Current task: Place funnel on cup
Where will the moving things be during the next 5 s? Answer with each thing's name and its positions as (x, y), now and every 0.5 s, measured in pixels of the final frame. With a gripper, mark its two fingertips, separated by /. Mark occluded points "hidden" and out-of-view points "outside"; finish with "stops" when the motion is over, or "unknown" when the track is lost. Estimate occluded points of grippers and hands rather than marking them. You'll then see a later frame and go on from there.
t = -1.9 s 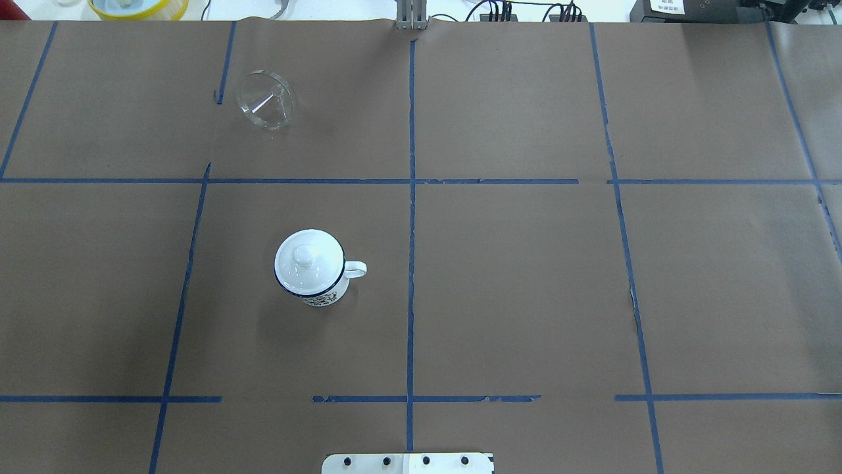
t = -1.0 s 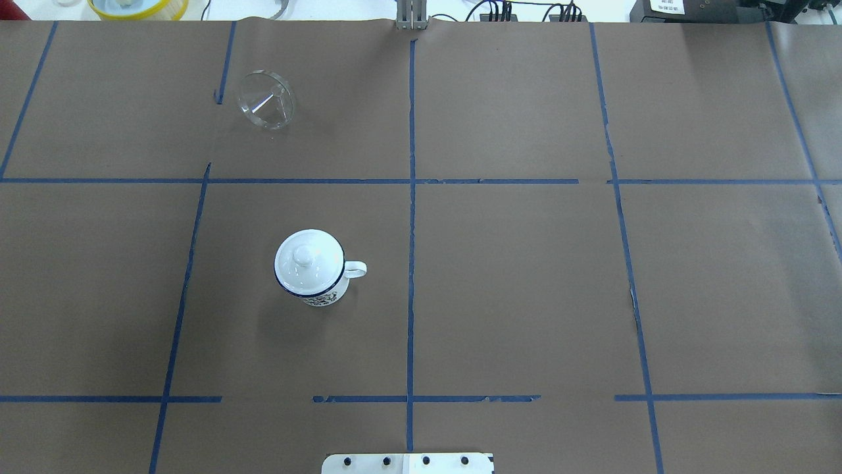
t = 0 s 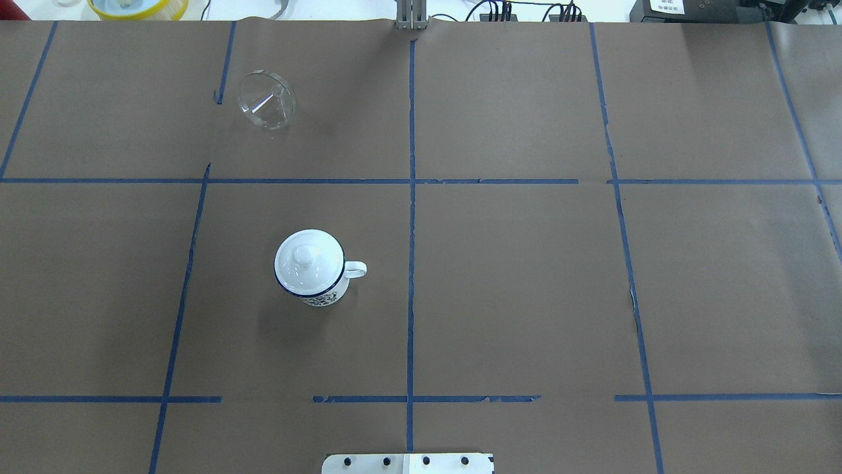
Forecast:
robot's left gripper: outside (110, 115)/(161, 111) (230, 179)/(288, 170) (276, 237)/(334, 228) (281, 254)/(338, 246) (279, 255)/(335, 247) (279, 256)/(334, 248) (283, 256)/(332, 249) (281, 257)/(330, 251) (291, 257)/(320, 254) (297, 257)/(318, 254)

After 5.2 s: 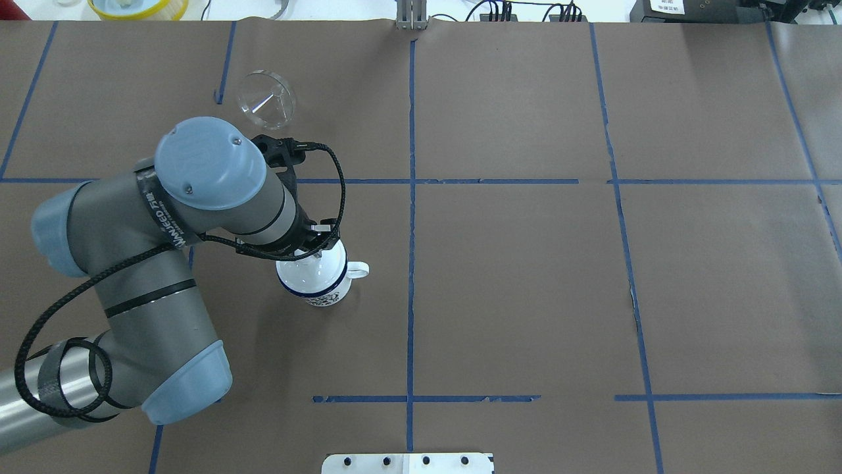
white round lid: (311, 261) (247, 230) (199, 244) (220, 250) (225, 259) (230, 267) stops
robot's left gripper: (293, 252)/(315, 249) (222, 221)/(247, 220) (184, 238)/(206, 239) (208, 249)/(227, 251) (215, 260)/(233, 262) (212, 257)/(241, 260) (207, 201)/(259, 192) (242, 141)/(273, 101) (276, 113)/(284, 67) (263, 111)/(265, 66) (261, 91)/(261, 50)

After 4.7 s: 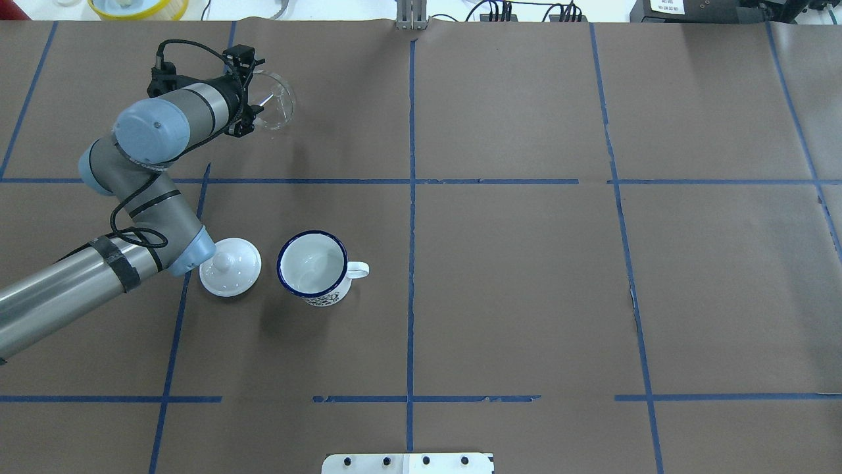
clear glass funnel: (266, 100) (267, 99) (269, 99) (276, 79) (298, 58) (309, 80) (306, 131) (272, 234) (285, 236) (307, 257) (309, 261)
robot's left gripper: (259, 104)/(260, 60) (263, 90)/(263, 48) (266, 83)/(266, 53) (270, 59)/(270, 58) (292, 19)/(292, 17) (322, 25)/(322, 23) (325, 126)/(327, 124) (310, 213)/(312, 212) (322, 222)/(324, 221) (337, 239)/(338, 238) (339, 251)/(341, 251)

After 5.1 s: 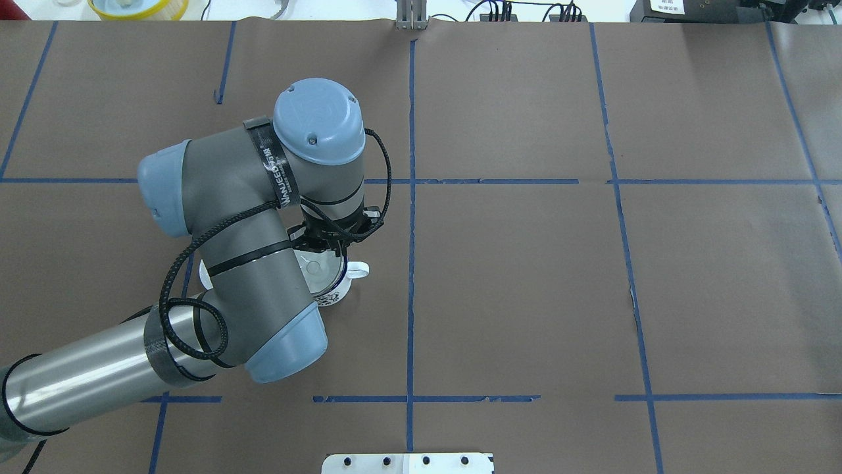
robot's left gripper: (340, 252)/(342, 251) (342, 251)/(344, 251) (337, 253)/(339, 252) (325, 251)/(354, 244) (273, 201)/(334, 194) (118, 159)/(178, 159) outside outside outside outside outside

